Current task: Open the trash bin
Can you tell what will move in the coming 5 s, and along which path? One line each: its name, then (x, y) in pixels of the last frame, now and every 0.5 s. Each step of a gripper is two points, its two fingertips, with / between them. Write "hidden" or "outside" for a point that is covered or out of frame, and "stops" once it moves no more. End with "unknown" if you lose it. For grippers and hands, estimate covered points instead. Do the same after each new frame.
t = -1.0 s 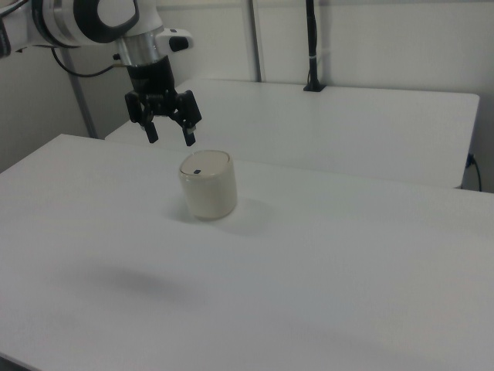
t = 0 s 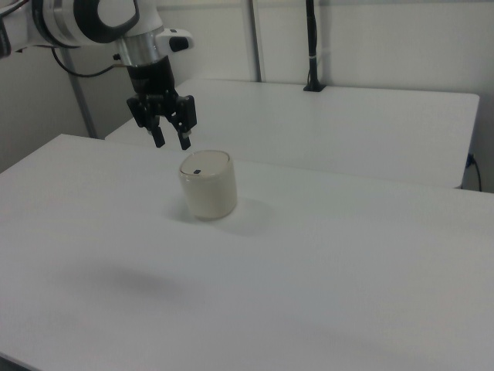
cream trash bin lid: (205, 162) (205, 162) (205, 162) (205, 162) (205, 162) (205, 162) (205, 162) (205, 163) (206, 159) (209, 143) (210, 138)
gripper: (186, 148)/(163, 146) (175, 151)/(175, 151) (181, 147)/(181, 147) (195, 145)/(194, 145) (198, 151)/(197, 151) (198, 159)/(198, 159) (193, 165)/(192, 165) (197, 167)/(196, 167) (198, 161)/(198, 161) (188, 148)/(188, 148) (181, 142)/(180, 142)

